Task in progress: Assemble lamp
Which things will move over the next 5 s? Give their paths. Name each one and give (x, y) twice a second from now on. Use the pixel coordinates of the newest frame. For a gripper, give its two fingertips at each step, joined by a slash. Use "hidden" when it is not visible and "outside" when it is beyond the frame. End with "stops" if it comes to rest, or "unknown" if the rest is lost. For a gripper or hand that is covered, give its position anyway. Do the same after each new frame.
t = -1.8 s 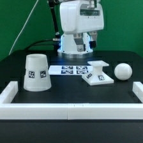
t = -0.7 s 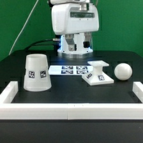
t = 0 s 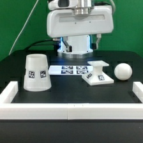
white lamp base: (98, 74) (98, 74) (98, 74) (98, 74) (96, 74) (96, 74) (99, 77) (105, 82) (111, 89) (123, 95) (127, 97)
gripper: (72, 51)/(94, 49) (82, 56)/(102, 55) (89, 60)/(109, 58) (88, 64)/(107, 62) (88, 68)/(105, 66) (89, 68)/(104, 66) (90, 69)/(105, 67) (98, 76)/(114, 74) (104, 82)/(123, 80) (115, 89)/(135, 87) (119, 92)/(140, 89)

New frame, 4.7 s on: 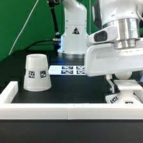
gripper: (118, 92)/(139, 89) (118, 92)/(142, 89) (113, 75)/(138, 72) (110, 67)/(132, 65) (112, 68)/(133, 66) (112, 68)/(134, 67) (112, 68)/(134, 67) (113, 66)/(135, 65) (111, 67)/(132, 66) (112, 69)/(133, 69) (112, 71)/(133, 72)

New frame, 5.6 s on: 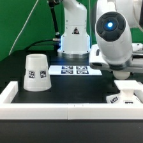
white light bulb: (122, 71) (120, 69) (119, 56) (117, 66) (108, 61) (106, 61) (104, 60) (110, 57) (120, 51) (127, 47) (128, 51)
gripper: (114, 72)/(131, 73) (112, 70)/(129, 70) (111, 58)/(129, 56) (108, 68)/(127, 66) (99, 63)/(118, 60) (95, 62)/(114, 60) (95, 59)/(114, 57) (104, 50)/(125, 48) (109, 48)/(130, 46) (121, 43)/(142, 42) (119, 47)/(140, 46)

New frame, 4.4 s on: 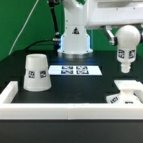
white lamp base: (127, 97) (127, 97) (126, 97) (126, 97) (125, 97) stops
white light bulb: (127, 46) (128, 50) (128, 54) (128, 58) (127, 60) (126, 62) (125, 64) (125, 64) (125, 64) (127, 64) (129, 65)
gripper: (117, 44)/(138, 43) (121, 45)/(142, 43) (118, 53)/(140, 51) (118, 57)/(140, 55) (117, 61)/(138, 59) (116, 61)/(137, 60) (114, 61)/(139, 60) (115, 52)/(140, 52) (114, 51)/(139, 50) (117, 57)/(141, 52) (117, 60)/(141, 54)

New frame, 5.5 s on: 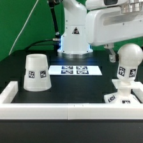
white lamp base: (124, 97) (125, 96) (126, 96) (129, 97) (130, 98) stops
white light bulb: (129, 65) (129, 65) (129, 65) (131, 65) (132, 65) (132, 65) (132, 66) (131, 66) (131, 66) (132, 66) (133, 66)
gripper: (118, 60)/(142, 54) (120, 60)/(140, 55) (118, 59)/(142, 55) (120, 59)/outside (123, 58)/outside (126, 58)/(142, 59) (129, 58)/(139, 60) (125, 58)/outside (122, 59)/outside (121, 60)/outside (122, 61)/outside

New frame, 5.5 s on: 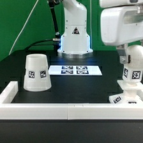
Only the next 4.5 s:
white light bulb: (133, 66) (133, 66) (133, 66) (131, 66) (131, 66) (130, 65) (131, 66) (133, 66) (132, 66) (131, 67)
gripper: (128, 62)/(142, 57) (134, 64)/(139, 59) (133, 64)/(138, 59) (125, 63)/(138, 60) (122, 63)/(142, 60) (119, 63)/outside (120, 64)/outside (125, 63)/outside (128, 62)/outside (121, 63)/outside

